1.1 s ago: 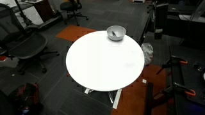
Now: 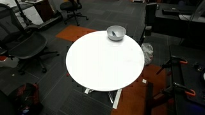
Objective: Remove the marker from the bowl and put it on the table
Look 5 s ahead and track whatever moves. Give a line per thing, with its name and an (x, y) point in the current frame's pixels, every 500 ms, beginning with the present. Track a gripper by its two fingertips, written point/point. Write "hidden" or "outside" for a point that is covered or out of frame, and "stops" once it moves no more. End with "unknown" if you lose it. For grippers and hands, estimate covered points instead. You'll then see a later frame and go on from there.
gripper: (147, 28)/(147, 35) (137, 21)/(132, 26) (129, 16)/(120, 19) (125, 18)/(114, 21) (125, 20)/(115, 23) (123, 24)/(113, 27) (122, 27)/(112, 29) (121, 29)/(112, 31) (121, 31)/(112, 33) (120, 32)/(111, 35) (117, 34)/(113, 36)

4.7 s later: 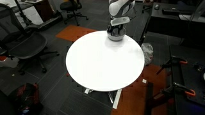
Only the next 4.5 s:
teal marker: (115, 35) (114, 33) (113, 31) (112, 30) (110, 29) (108, 36) (106, 43) (107, 47) (106, 51) (108, 52)
gripper: (119, 34)/(112, 35) (116, 35)/(114, 35) (113, 32)/(112, 32) (110, 24)/(108, 25) (109, 25)/(107, 26) (107, 34)/(105, 34) (106, 40)/(103, 41) (107, 44)/(104, 45) (107, 46)/(104, 46) (109, 44)/(100, 45)

